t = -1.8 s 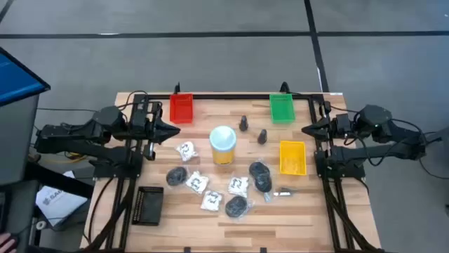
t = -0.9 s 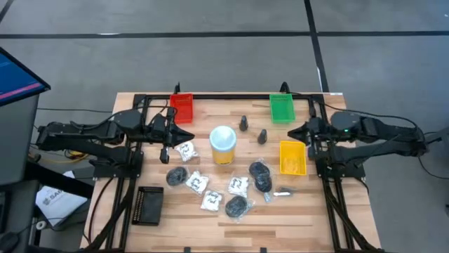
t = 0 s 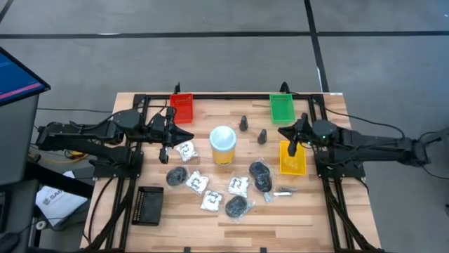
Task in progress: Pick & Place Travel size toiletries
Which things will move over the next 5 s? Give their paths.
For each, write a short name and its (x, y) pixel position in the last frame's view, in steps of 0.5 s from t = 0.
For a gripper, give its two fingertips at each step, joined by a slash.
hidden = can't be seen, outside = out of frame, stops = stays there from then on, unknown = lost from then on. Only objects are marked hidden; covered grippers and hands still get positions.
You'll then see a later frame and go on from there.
small dark toiletry bottle: (262, 136) (262, 136) (262, 136) (262, 136) (262, 136) (262, 136) (262, 136) (262, 135) (264, 133) (272, 119) (281, 108)
robot's right gripper: (277, 130)/(278, 129) (273, 135)/(276, 128) (267, 140)/(273, 129) (261, 142)/(268, 130) (258, 140)/(265, 128) (256, 138)/(263, 127) (256, 137)/(262, 129) (257, 137)/(260, 131) (258, 133)/(262, 127) (266, 117)/(271, 112) (276, 105)/(282, 101)

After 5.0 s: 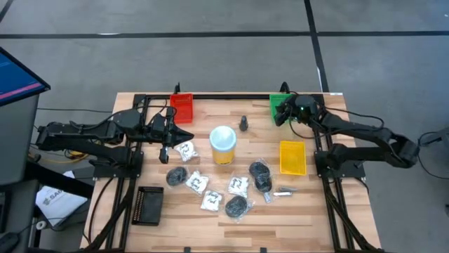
robot's right gripper: (276, 105)/(282, 101) (277, 99)/(284, 96) (277, 99)/(283, 96) (276, 99)/(283, 97) (275, 99)/(285, 95) (263, 105)/(272, 100) (252, 118)/(259, 110) (249, 125)/(255, 115) (249, 124)/(254, 115) (242, 124)/(247, 115) (238, 124)/(243, 114)

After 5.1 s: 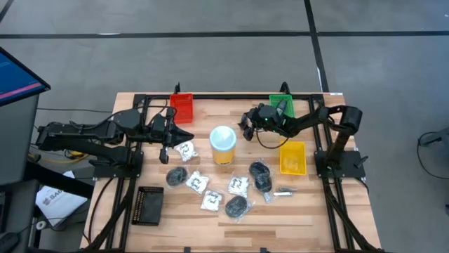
small dark toiletry bottle: (243, 122) (244, 122) (244, 122) (250, 116) (260, 111) (272, 111) (281, 112) (284, 112) stops
robot's right gripper: (238, 123)/(243, 114) (239, 122)/(242, 116) (239, 122)/(242, 117) (243, 117)/(247, 111) (254, 111)/(259, 106) (267, 108)/(272, 104) (276, 106)/(282, 102) (281, 106)/(288, 103) stops

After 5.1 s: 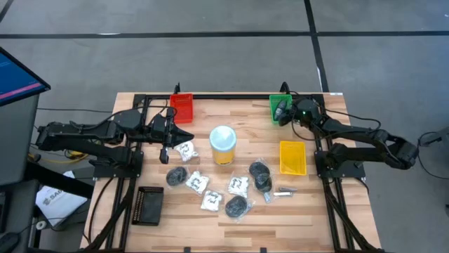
white printed packet: (187, 150) (187, 150) (187, 150) (187, 150) (187, 150) (187, 150) (188, 150) (188, 148) (188, 145) (189, 142) (202, 138)
robot's left gripper: (195, 137)/(195, 137) (193, 144)/(193, 145) (190, 151)/(190, 152) (184, 143)/(187, 150) (185, 138)/(190, 146) (187, 139)/(192, 146) (190, 144)/(192, 147) (191, 145)/(191, 145) (194, 142)/(194, 142) (191, 133)/(191, 133) (206, 130)/(206, 130)
robot's right gripper: (281, 107)/(289, 104) (272, 105)/(278, 101) (264, 107)/(270, 102) (260, 111)/(265, 106) (260, 112)/(264, 107) (260, 112)/(264, 106) (260, 112)/(264, 106) (260, 112)/(264, 106) (259, 113)/(264, 107) (256, 115)/(261, 109) (252, 120)/(255, 114)

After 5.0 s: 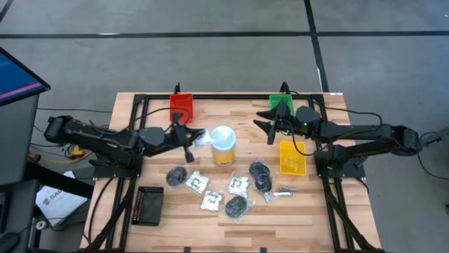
white printed packet: (202, 138) (222, 138) (232, 139) (236, 139) (236, 139) (236, 139) (236, 139) (250, 141) (273, 145) (291, 148) (297, 151)
robot's left gripper: (206, 130)/(206, 130) (225, 130)/(225, 130) (237, 133)/(237, 133) (242, 134)/(242, 134) (243, 134)/(243, 135) (243, 135)/(243, 136) (237, 131)/(238, 135) (234, 147)/(236, 152) (232, 159)/(233, 165) (232, 168)/(233, 173) (230, 170)/(231, 176)
robot's right gripper: (252, 120)/(255, 114) (249, 129)/(251, 121) (245, 139)/(246, 131) (243, 142)/(244, 134) (243, 143)/(243, 135) (236, 142)/(237, 141) (239, 141)/(239, 141) (254, 142)/(254, 142) (279, 145)/(279, 145) (293, 148)/(293, 148) (298, 152)/(298, 151)

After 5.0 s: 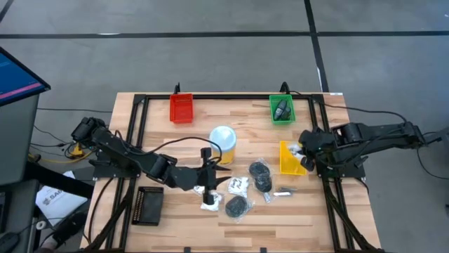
white printed packet: (297, 151) (297, 153) (294, 154) (291, 158) stops
robot's left gripper: (230, 170)/(231, 176) (230, 170)/(230, 176) (229, 172)/(229, 178) (229, 172)/(229, 178) (229, 172)/(229, 178) (214, 173)/(214, 178) (204, 170)/(204, 175) (200, 173)/(200, 178) (199, 172)/(199, 179) (198, 175)/(198, 176) (202, 177)/(202, 177)
robot's right gripper: (298, 152)/(298, 151) (298, 154)/(298, 154) (295, 156)/(295, 155) (295, 157)/(297, 153) (293, 159)/(297, 152) (285, 165)/(287, 157) (280, 170)/(281, 162) (280, 170)/(280, 162) (276, 172)/(277, 164) stops

